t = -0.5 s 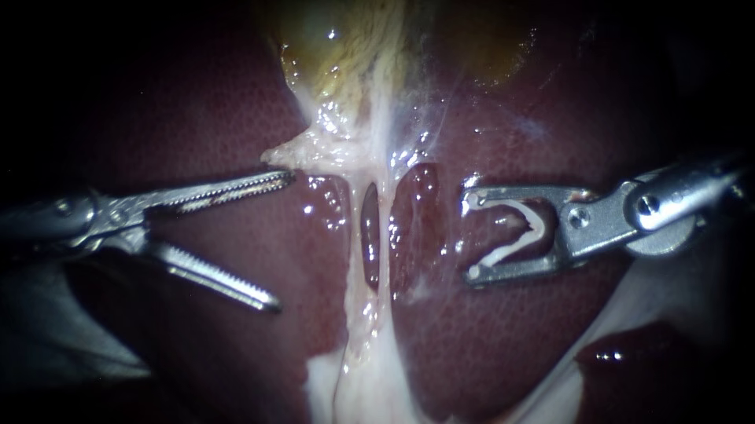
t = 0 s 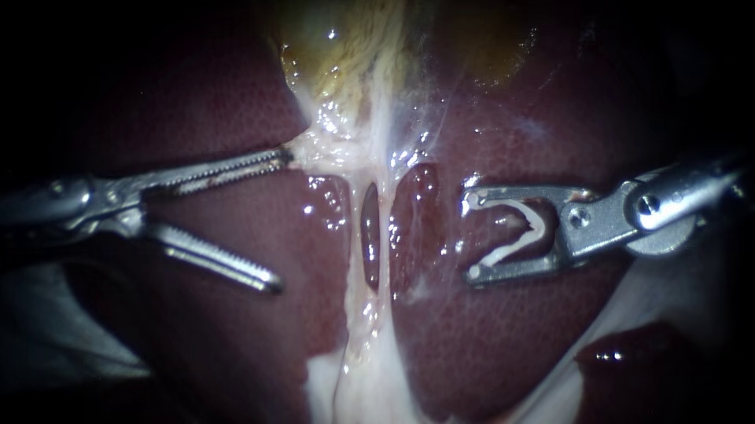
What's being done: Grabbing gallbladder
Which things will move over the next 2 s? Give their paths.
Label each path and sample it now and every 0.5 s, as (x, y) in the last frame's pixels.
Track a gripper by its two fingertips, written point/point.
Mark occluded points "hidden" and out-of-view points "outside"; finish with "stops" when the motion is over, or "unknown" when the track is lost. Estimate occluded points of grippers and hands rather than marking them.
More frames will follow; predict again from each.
left gripper: (290, 154)/(282, 287) (293, 110)/(294, 226) (313, 135)/(323, 210) (323, 162)/(329, 183) (313, 164)/(317, 172)

